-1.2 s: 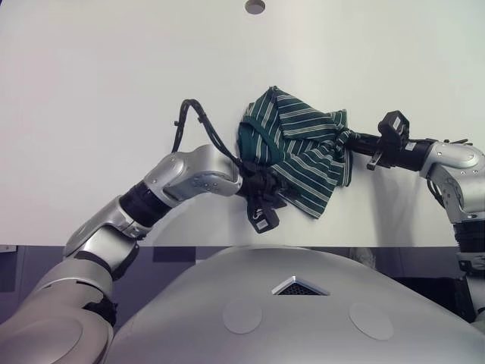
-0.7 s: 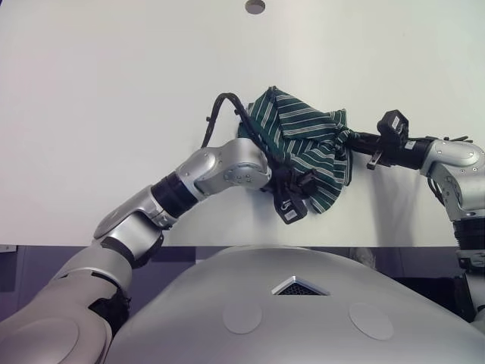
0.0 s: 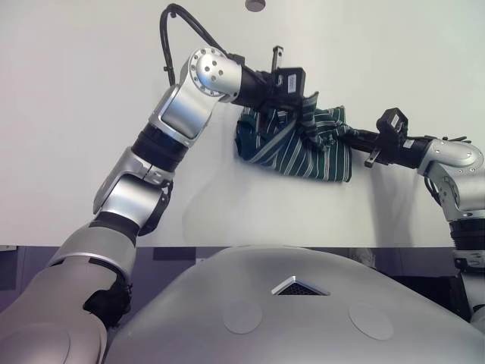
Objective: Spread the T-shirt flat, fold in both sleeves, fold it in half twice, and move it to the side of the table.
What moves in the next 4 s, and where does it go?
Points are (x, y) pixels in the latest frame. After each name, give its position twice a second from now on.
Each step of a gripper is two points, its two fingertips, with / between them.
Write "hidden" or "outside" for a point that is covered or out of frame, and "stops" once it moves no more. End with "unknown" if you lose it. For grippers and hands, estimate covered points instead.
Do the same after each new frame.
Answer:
green striped T-shirt: (293, 137) (294, 125) (294, 116) (292, 111) (293, 111) (293, 111) (279, 87) (143, 65) (72, 74)
left gripper: (314, 107)/(314, 111) (294, 87)/(294, 90) (279, 76)/(279, 80) (271, 80)/(271, 84) (301, 33)/(314, 67) (351, 90)/(332, 136) (287, 77)/(285, 107) (141, 41)/(153, 52) (115, 15)/(148, 16)
right gripper: (338, 133)/(337, 137) (342, 109)/(341, 113) (342, 99)/(339, 103) (333, 110)/(331, 115) (359, 86)/(356, 91) (449, 61)/(443, 67) (413, 48)/(408, 58) (429, 17)/(441, 21) (392, 7)/(416, 5)

